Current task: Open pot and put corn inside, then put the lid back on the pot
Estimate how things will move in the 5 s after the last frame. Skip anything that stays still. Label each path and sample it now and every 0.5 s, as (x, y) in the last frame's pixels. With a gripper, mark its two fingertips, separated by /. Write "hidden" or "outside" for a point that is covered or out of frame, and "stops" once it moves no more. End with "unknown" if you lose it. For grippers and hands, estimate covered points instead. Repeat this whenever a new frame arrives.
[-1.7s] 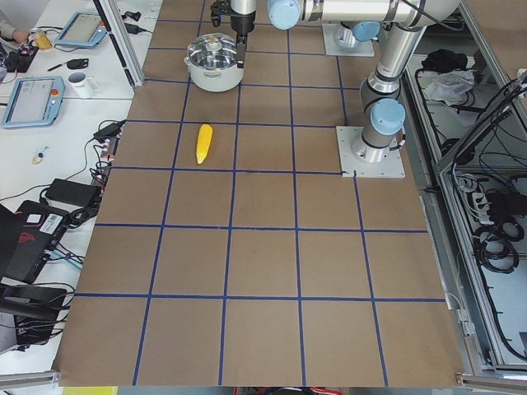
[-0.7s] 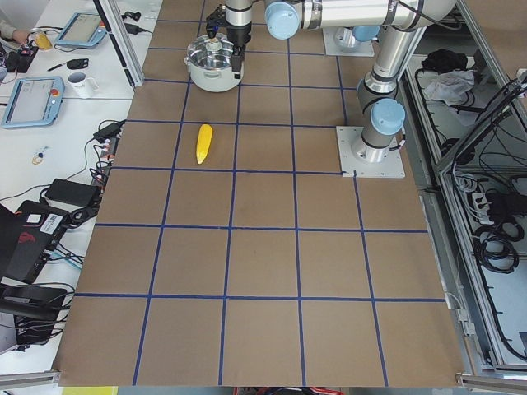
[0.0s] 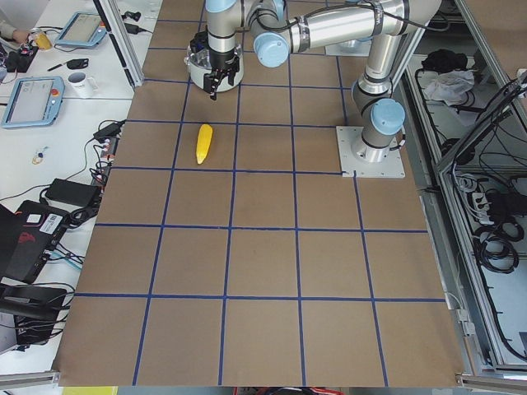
yellow corn cob: (204, 142) (204, 142) (204, 142) (204, 142) (204, 142) (204, 142) (204, 142) (203, 143) (201, 139) (200, 128) (199, 117)
robot's left gripper: (214, 100)/(230, 87) (206, 115)/(226, 104) (198, 124)/(219, 115) (193, 135)/(214, 129) (191, 143)/(212, 140) (191, 143)/(212, 140) (192, 144)/(213, 141) (194, 146)/(213, 143) (197, 144)/(207, 142) (194, 135)/(203, 134) (194, 120)/(203, 119)
robot's right gripper: outside outside outside outside outside (222, 23)/(225, 12) (214, 41)/(217, 30) (212, 46)/(215, 35) (212, 49)/(215, 38) (212, 49)/(215, 40) (213, 50)/(215, 43)

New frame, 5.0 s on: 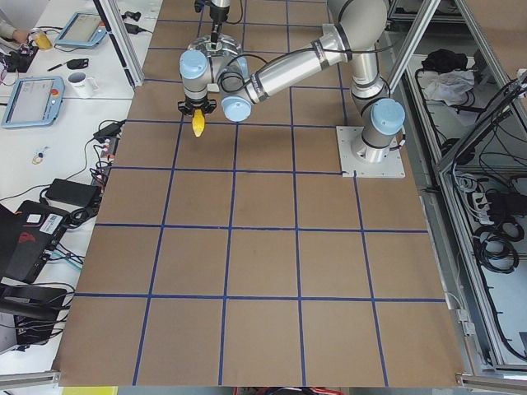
yellow corn cob: (198, 117) (200, 104) (202, 91) (205, 78) (209, 65) (214, 53) (215, 51) (213, 56) (210, 61) stops
glass pot lid: (214, 50) (219, 38) (224, 26) (230, 19) (239, 20) (248, 22) (251, 22) (251, 22) (251, 22) (247, 20) (236, 21)
robot's left gripper: (194, 119)/(203, 119) (196, 115)/(204, 115) (197, 102)/(206, 102) (201, 76)/(210, 76) (205, 50)/(213, 51) (211, 46)/(218, 47) (210, 50)/(217, 51) (210, 55)/(217, 55) (204, 53)/(223, 52) (203, 40)/(223, 38) (200, 49)/(219, 40)
robot's right gripper: (213, 50)/(215, 43) (213, 49)/(215, 43) (214, 34)/(216, 28) (229, 3)/outside outside outside outside outside outside outside outside

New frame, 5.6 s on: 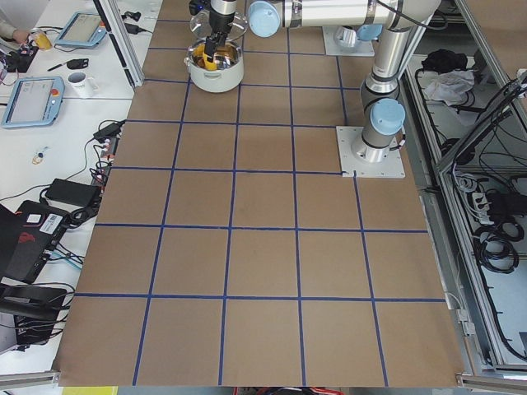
glass pot lid: (218, 26) (216, 37) (215, 45) (215, 47) stops
robot's left gripper: (211, 62)/(221, 48) (228, 67)/(231, 52) (229, 67)/(231, 52) (228, 68)/(231, 52) (230, 72)/(232, 56) stops
robot's right gripper: (218, 22)/(219, 16) (216, 37)/(217, 31) (214, 44)/(216, 38) (216, 48)/(218, 41) stops

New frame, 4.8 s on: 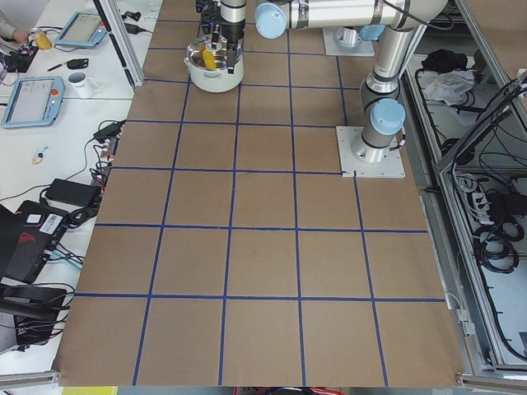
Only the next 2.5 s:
robot's right gripper: (213, 50)/(215, 44) (213, 47)/(215, 38) (227, 13)/(229, 1) outside stops

